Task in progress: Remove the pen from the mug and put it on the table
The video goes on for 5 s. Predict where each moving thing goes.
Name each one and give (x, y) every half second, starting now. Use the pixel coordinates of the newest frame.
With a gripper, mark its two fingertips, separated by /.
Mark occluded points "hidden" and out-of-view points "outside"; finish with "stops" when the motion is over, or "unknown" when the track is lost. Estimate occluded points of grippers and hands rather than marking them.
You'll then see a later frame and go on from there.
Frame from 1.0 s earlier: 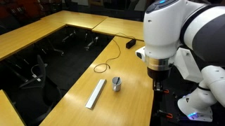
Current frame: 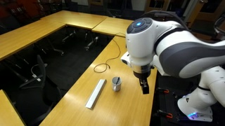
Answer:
black two-finger gripper: (146, 93)/(143, 83) (137, 89)/(134, 80) (127, 86)/(126, 78) (123, 84)/(122, 76) (119, 83)/(120, 75) (117, 83)/(118, 75) (117, 83)/(118, 75) (117, 82)/(119, 76) (118, 80)/(119, 77) (119, 75)/(119, 73) (124, 74)/(125, 72)

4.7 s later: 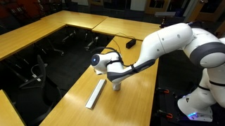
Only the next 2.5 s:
black pen: hidden hidden hidden (135, 78) (133, 81) (131, 84)
black two-finger gripper: (119, 73)/(120, 71) (127, 74)/(127, 72) (134, 75)/(135, 74) (139, 77)/(139, 76) (136, 82)/(137, 81) (134, 86)/(135, 84)

